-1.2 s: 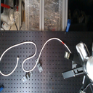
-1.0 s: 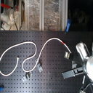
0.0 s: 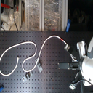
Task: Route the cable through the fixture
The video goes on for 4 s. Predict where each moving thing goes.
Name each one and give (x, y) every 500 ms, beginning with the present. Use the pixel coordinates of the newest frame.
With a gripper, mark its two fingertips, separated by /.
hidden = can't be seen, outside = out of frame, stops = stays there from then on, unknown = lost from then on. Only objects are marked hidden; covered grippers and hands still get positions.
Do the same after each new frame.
robot gripper: (78, 60)/(78, 63) (77, 60)/(77, 62) (76, 62)/(75, 65) (73, 62)/(72, 65) (71, 63)/(70, 65) (71, 63)/(70, 66) (70, 62)/(69, 65) (69, 61)/(69, 64) (69, 61)/(68, 64)

